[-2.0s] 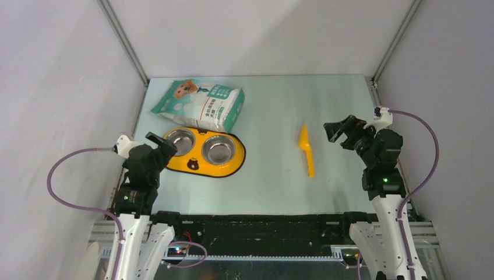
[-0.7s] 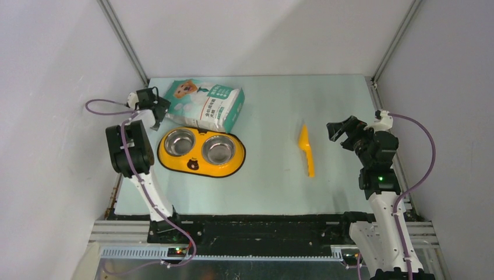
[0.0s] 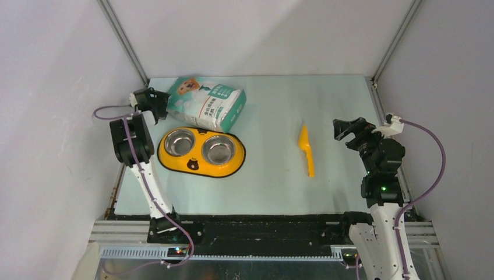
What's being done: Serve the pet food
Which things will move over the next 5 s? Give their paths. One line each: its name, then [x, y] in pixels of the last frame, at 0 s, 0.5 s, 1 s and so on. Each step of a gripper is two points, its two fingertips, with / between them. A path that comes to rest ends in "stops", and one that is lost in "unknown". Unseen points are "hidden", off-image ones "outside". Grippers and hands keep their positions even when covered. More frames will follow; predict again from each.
teal and white pet food bag: [205, 104] [208, 103] [242, 95] [268, 115] [274, 132] [277, 137] [277, 141] [277, 143] [280, 143] [289, 143] [287, 143]
robot's left gripper: [169, 109]/[171, 94] [175, 97]/[175, 97] [218, 74]/[218, 74] [262, 107]/[262, 107] [271, 129]/[271, 129] [282, 135]/[282, 135] [250, 119]/[274, 123] [191, 134]/[212, 127] [236, 155]/[255, 154] [259, 164]/[275, 165] [247, 159]/[265, 161]
robot's right gripper: [335, 120]/[353, 127] [336, 121]/[354, 128] [338, 122]/[357, 129] [337, 124]/[355, 131] [325, 127]/[339, 133] [312, 130]/[323, 135] [302, 134]/[314, 139] [307, 133]/[320, 140] [301, 142]/[315, 150] [295, 132]/[311, 140] [309, 124]/[327, 131]

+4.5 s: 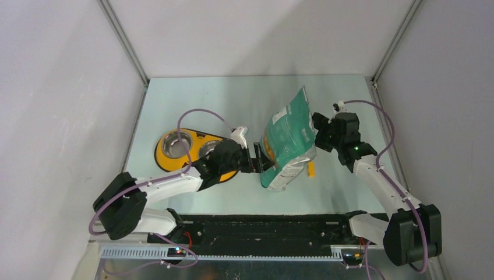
teal and white pet food bag: [289, 143] [287, 143] [286, 144] [285, 144] [284, 144] [282, 144] [281, 145] [280, 145] stops
robot's left gripper: [258, 163]/[274, 164] [249, 160]/[266, 162] [240, 132]/[259, 133] [258, 104]/[278, 104] [275, 112]/[281, 112] [277, 118]/[277, 118] [275, 121]/[275, 121] [275, 122]/[275, 122] [274, 122]/[277, 122] [273, 103]/[283, 104] [277, 106]/[285, 106]
robot's right gripper: [295, 133]/[311, 140] [307, 126]/[325, 133] [296, 131]/[313, 132] [290, 139]/[306, 134] [290, 140]/[307, 134] [294, 130]/[312, 126] [289, 112]/[308, 111] [288, 111]/[306, 110] [289, 114]/[302, 113] [292, 114]/[292, 114] [291, 113]/[291, 113]

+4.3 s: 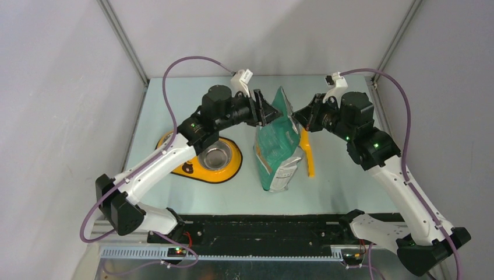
robot's left gripper: [273, 112]/[282, 113] [275, 104]/[284, 105] [282, 106]/[286, 106] [287, 106]/[287, 106] [287, 107]/[287, 107] [287, 109]/[287, 109] [284, 115]/[284, 115] [274, 115]/[281, 116] [253, 100]/[270, 101] [270, 98]/[282, 98] [269, 96]/[281, 96]
robot's right gripper: [293, 114]/[293, 114] [291, 114]/[291, 114] [290, 113]/[290, 113] [289, 109]/[296, 109] [289, 102]/[297, 102] [294, 101]/[298, 101] [294, 100]/[299, 100] [285, 102]/[285, 102] [272, 112]/[272, 112] [269, 119]/[276, 115] [281, 117]/[296, 112]

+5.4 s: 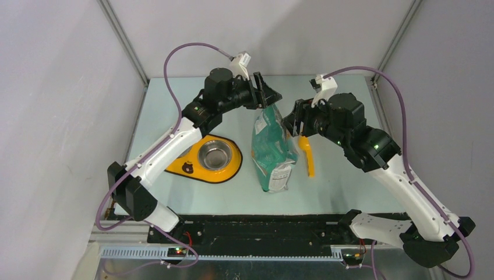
robot's left gripper: [269, 96]/[281, 96] [268, 96]/[282, 96] [258, 108]/[273, 110] [266, 110]/[278, 110] [277, 109]/[281, 109] [278, 110]/[282, 110] [277, 110]/[281, 110] [276, 111]/[281, 111] [274, 110]/[281, 110] [273, 110]/[279, 110] [279, 110]/[279, 110]
robot's right gripper: [283, 120]/[297, 116] [284, 120]/[294, 118] [284, 118]/[284, 118] [281, 119]/[281, 119] [281, 118]/[281, 118] [281, 117]/[286, 116] [286, 112]/[294, 110] [287, 112]/[289, 112] [283, 113]/[283, 113] [280, 114]/[280, 114] [279, 114]/[279, 114]

